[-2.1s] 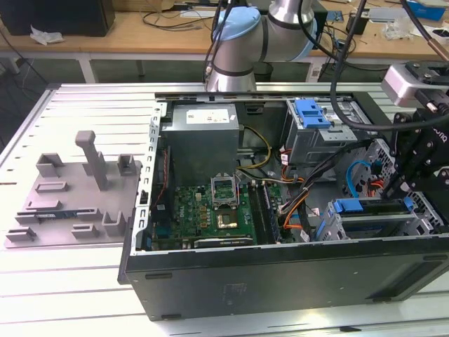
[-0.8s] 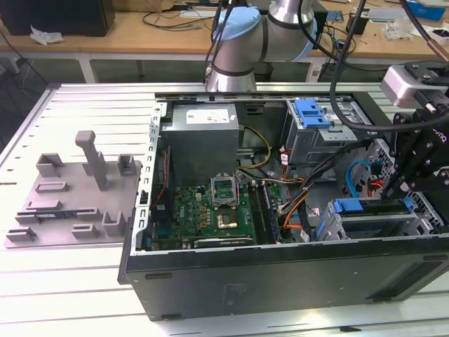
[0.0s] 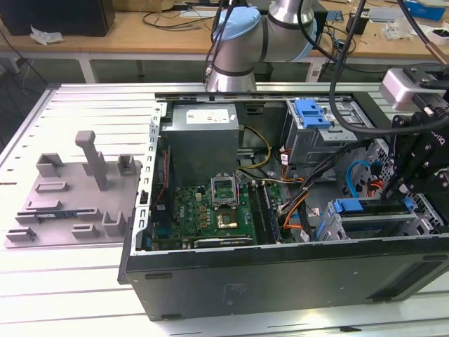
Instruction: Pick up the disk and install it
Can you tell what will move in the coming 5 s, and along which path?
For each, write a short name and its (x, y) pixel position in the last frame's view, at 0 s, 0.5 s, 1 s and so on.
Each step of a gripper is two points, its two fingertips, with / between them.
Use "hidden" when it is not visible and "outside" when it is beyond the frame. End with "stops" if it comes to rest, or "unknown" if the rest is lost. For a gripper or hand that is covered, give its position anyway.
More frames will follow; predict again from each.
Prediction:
gripper: (392, 191)/(394, 195) (391, 191)/(393, 195) (391, 192)/(393, 196) (391, 193)/(393, 197) (390, 193)/(392, 197) (390, 194)/(392, 198) (389, 195)/(391, 198) (389, 191)/(394, 200) (392, 185)/(398, 196) (395, 174)/(402, 185) (395, 171)/(403, 181)

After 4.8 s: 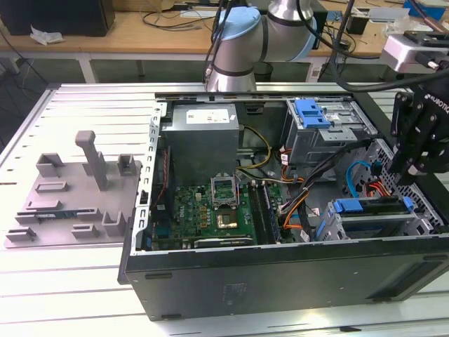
gripper: (395, 171)/(403, 181) (395, 171)/(403, 181) (395, 171)/(403, 181) (395, 171)/(403, 181) (395, 171)/(403, 181) (391, 164)/(399, 174) (391, 161)/(399, 169) (389, 160)/(397, 167) (386, 160)/(394, 167) (379, 162)/(387, 169) (378, 164)/(386, 172)

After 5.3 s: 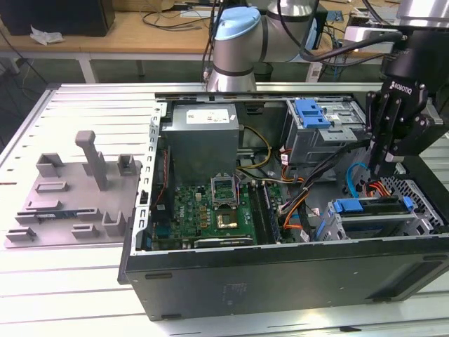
gripper: (376, 166)/(384, 174) (374, 167)/(381, 174) (373, 167)/(380, 174) (376, 171)/(378, 173) (376, 171)/(378, 173) (377, 174)/(379, 177) (378, 177)/(380, 180) (381, 180)/(383, 183) (383, 184)/(385, 187) stops

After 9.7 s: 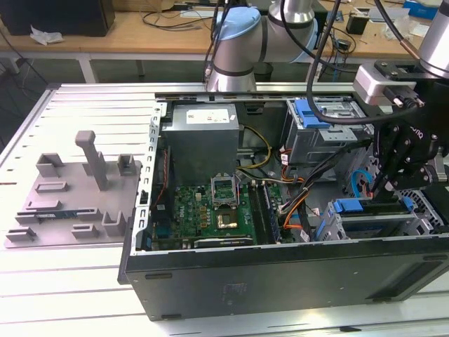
gripper: (379, 191)/(381, 194) (379, 191)/(381, 194) (378, 191)/(380, 194) (378, 191)/(380, 195) (377, 192)/(379, 196) (377, 193)/(379, 196) (376, 194)/(378, 197) (375, 194)/(377, 197) (374, 190)/(380, 199) (378, 183)/(385, 193) (384, 178)/(388, 183)

